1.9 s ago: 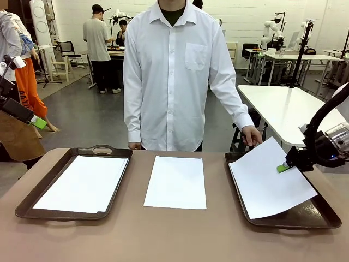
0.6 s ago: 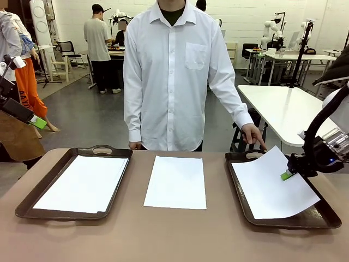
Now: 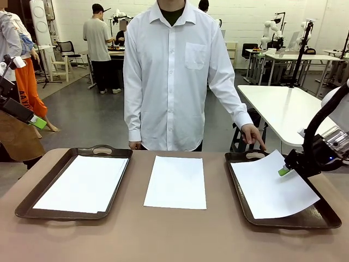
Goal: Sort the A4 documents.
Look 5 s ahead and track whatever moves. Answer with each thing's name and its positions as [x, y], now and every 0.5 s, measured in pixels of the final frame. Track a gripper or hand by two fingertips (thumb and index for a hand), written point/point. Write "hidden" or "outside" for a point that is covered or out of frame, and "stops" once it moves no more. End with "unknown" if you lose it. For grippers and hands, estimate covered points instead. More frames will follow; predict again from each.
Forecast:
hand on the left: [139, 150]/[134, 150] [138, 149]/[133, 150] [137, 149]/[133, 150] [137, 149]/[132, 150] [137, 149]/[132, 150] [138, 149]/[133, 150] [138, 150]/[133, 150] [138, 150]/[133, 150] [138, 150]/[133, 150] [140, 149]/[135, 150] [145, 148]/[141, 152]
hand on the right: [249, 143]/[266, 150] [226, 143]/[236, 148] [203, 143]/[206, 147] [200, 144]/[202, 148] [199, 144]/[202, 148] [200, 144]/[202, 149] [200, 145]/[202, 149] [200, 145]/[202, 149] [200, 145]/[202, 149] [200, 142]/[202, 146] [202, 143]/[205, 150]
robot's right gripper: [289, 179]/[280, 173] [305, 177]/[288, 168] [309, 173]/[290, 164] [309, 174]/[290, 164] [309, 174]/[290, 164] [311, 168]/[292, 160] [290, 131]/[278, 134] [262, 126]/[259, 134] [263, 125]/[262, 132] stops

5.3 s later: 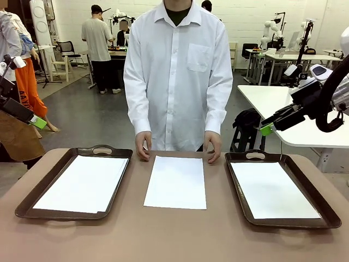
white A4 sheet: [177, 182] [178, 171] [179, 160] [179, 150] [181, 143] [183, 137] [181, 135] [177, 133] [177, 131] [183, 130] [180, 128]
hand on the left: [149, 150]/[148, 158] [154, 145]/[151, 150] [158, 139]/[154, 143] [162, 134]/[156, 136] [164, 131]/[158, 133] [166, 128]/[160, 131] [164, 128]/[158, 130] [160, 127]/[154, 130] [130, 131]/[136, 132] [101, 136]/[86, 147] [105, 135]/[90, 145]
hand on the right: [205, 152]/[209, 162] [201, 146]/[206, 154] [197, 141]/[204, 145] [194, 135]/[201, 137] [196, 132]/[203, 134] [199, 129]/[206, 132] [197, 128]/[204, 131] [194, 127]/[201, 130] [190, 126]/[196, 128] [194, 124]/[201, 127] [194, 123]/[202, 126]

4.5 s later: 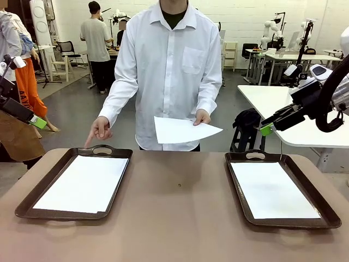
white A4 sheet: [183, 130] [180, 128] [178, 127] [178, 125] [178, 125] [175, 125] [174, 125] [174, 125] [174, 125] [176, 126] [178, 130]
hand on the left: [101, 136]/[86, 147] [105, 135]/[90, 145] [108, 133]/[94, 142] [110, 132]/[96, 143] [111, 132]/[97, 143] [111, 132]/[97, 144] [111, 133]/[97, 144] [111, 132]/[97, 144] [111, 132]/[98, 144] [112, 132]/[99, 144] [113, 133]/[101, 144]
robot's left gripper: [43, 125]/[33, 122] [43, 125]/[33, 122] [74, 130]/[64, 132] [111, 124]/[101, 136] [134, 115]/[125, 130] [151, 118]/[142, 134] [165, 113]/[157, 131] [161, 111]/[157, 125] [162, 121]/[161, 125] [161, 124]/[161, 124] [161, 125]/[161, 126]

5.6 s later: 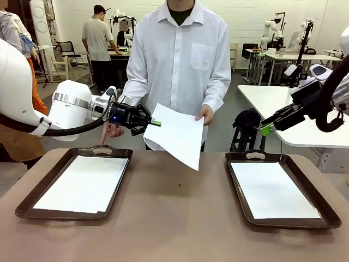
white A4 sheet: [177, 133] [176, 134] [161, 143] [135, 152] [107, 160] [100, 165] [94, 174] [91, 178] [90, 178] stops
hand on the right: [196, 119]/[201, 123] [201, 124]/[200, 127] [199, 142]/[202, 144] [200, 147]/[203, 148] [201, 147]/[204, 149] stops
robot's left gripper: [161, 125]/[161, 125] [161, 125]/[161, 125] [160, 129]/[160, 129] [133, 132]/[133, 132] [113, 142]/[113, 142] [99, 146]/[99, 146] [85, 160]/[85, 160] [82, 165]/[82, 165] [78, 169]/[78, 169] [75, 170]/[75, 170] [77, 171]/[68, 175]

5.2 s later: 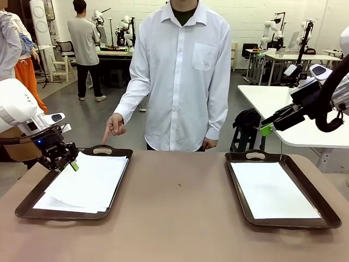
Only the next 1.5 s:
hand on the left: [116, 132]/[104, 144] [126, 137]/[116, 145] [136, 142]/[129, 146] [144, 147]/[140, 147]
robot's left gripper: [78, 169]/[64, 175] [76, 164]/[56, 171] stops

